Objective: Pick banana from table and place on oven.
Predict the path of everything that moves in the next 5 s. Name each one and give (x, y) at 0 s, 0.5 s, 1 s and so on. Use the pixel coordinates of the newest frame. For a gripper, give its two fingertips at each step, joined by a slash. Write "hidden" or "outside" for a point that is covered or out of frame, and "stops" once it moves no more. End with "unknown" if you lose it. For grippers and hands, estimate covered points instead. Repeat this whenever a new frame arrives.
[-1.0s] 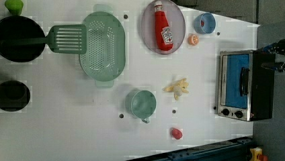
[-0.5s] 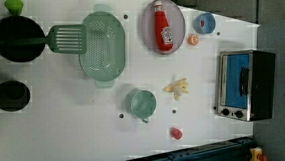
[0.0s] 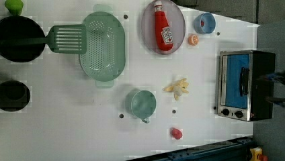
peeled toy banana: (177, 89) (177, 89) (177, 89) (177, 89) (178, 90) (182, 90) hidden hidden hidden (276, 90) (269, 91)
robot gripper: (256, 79)/(264, 99) (205, 80)/(216, 95) (190, 78)/(201, 92) (175, 81)/(185, 93) (171, 90)/(180, 93) (175, 90)/(183, 93) outside outside outside (270, 86)/(281, 92) (274, 83)/(283, 98)

